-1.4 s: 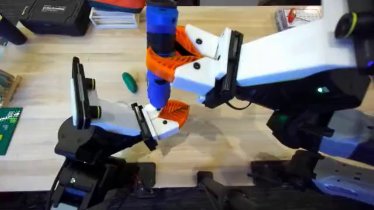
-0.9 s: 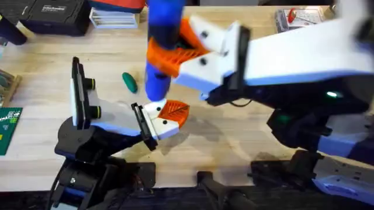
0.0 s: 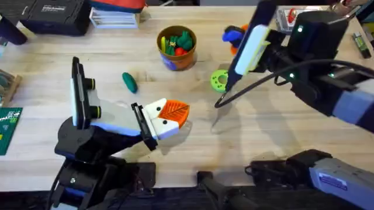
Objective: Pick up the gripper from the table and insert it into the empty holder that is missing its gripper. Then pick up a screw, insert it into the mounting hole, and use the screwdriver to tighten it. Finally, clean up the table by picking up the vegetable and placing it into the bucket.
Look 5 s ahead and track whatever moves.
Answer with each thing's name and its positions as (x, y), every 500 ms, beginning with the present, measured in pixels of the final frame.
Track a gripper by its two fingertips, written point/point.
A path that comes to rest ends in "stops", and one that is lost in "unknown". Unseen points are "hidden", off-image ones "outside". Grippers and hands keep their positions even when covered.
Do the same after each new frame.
blue electric screwdriver: (244, 39) hidden hidden hidden hidden (261, 64) stops
green toy cucumber: (130, 82) (130, 82) (130, 82) hidden hidden hidden (130, 82) (129, 78) (128, 55) (151, 40) (172, 40)
left gripper: (188, 105)/(189, 107) (188, 105)/(189, 107) (188, 105)/(189, 107) (168, 93)/(182, 96) (148, 80)/(175, 85) (128, 68)/(167, 73) (116, 76)/(156, 75) (113, 80)/(147, 72) (119, 56)/(137, 52) (146, 39)/(157, 38) (151, 35)/(182, 33)
right gripper: (233, 50)/(240, 33) (248, 68)/(252, 55) (242, 82)/(255, 44) (243, 85)/(262, 50) (245, 87)/(270, 55) (246, 90)/(278, 61) (246, 90)/(278, 61) (246, 90)/(277, 61) (245, 89)/(276, 60) (243, 89)/(273, 61) (242, 89)/(271, 62)

